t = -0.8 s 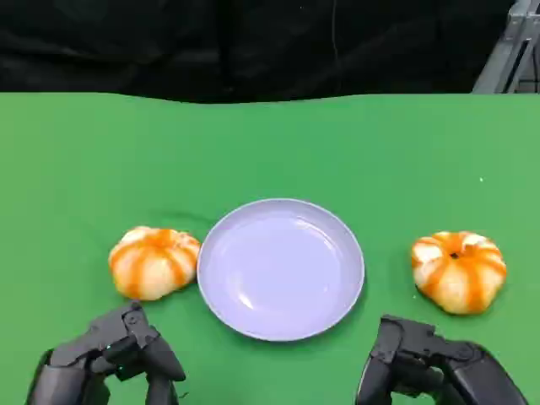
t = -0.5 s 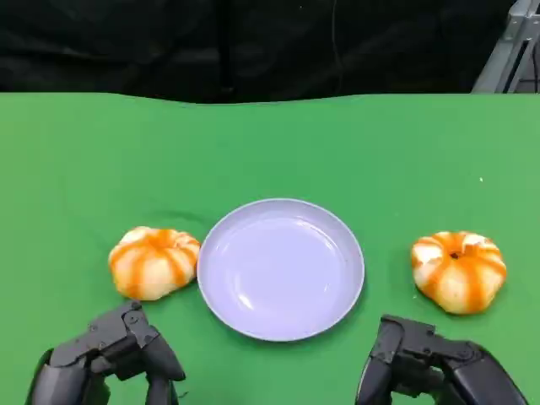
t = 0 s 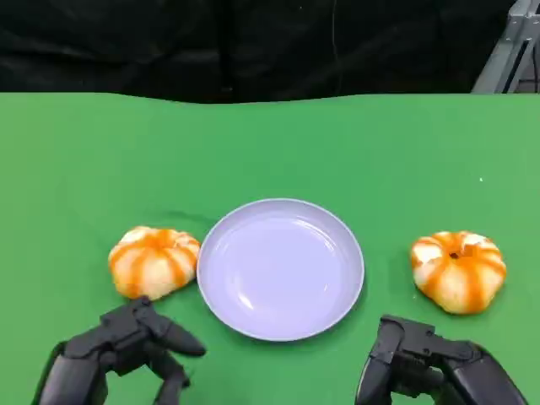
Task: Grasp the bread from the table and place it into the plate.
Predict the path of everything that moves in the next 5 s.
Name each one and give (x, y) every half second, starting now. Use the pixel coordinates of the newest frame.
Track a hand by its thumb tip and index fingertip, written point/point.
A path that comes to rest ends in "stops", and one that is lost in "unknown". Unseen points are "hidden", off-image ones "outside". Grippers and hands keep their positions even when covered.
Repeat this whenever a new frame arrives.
orange-striped round bread: (154, 262) (154, 262) (154, 262) (152, 264) (173, 258) (232, 237) (279, 228) (275, 266) (272, 295) stops
left robot hand: (152, 352)/(203, 351) (167, 321)/(192, 261) (165, 301)/(178, 221) (152, 300)/(164, 248) (176, 293)/(183, 248) (231, 278)/(241, 230) (273, 270)/(287, 218) (263, 294)/(289, 230) (253, 313)/(289, 239) (247, 311)/(281, 230) (243, 291)/(270, 194)

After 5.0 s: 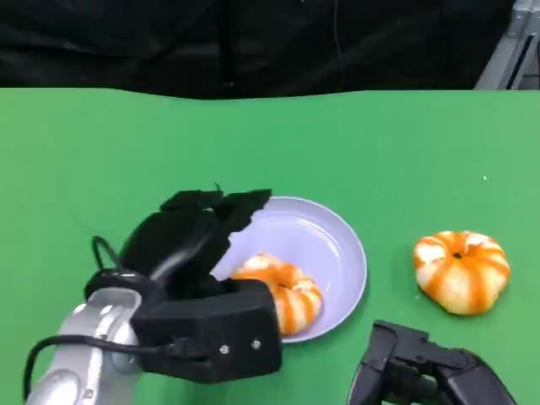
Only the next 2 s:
left robot hand: (243, 291)/(270, 194) (227, 321)/(239, 245) (187, 362)/(210, 331) (155, 394)/(186, 400) (154, 393)/(184, 399)
right robot hand: (400, 394)/(357, 403) (397, 398)/(354, 403) (406, 395)/(364, 403) (414, 393)/(372, 403) (413, 392)/(370, 403)

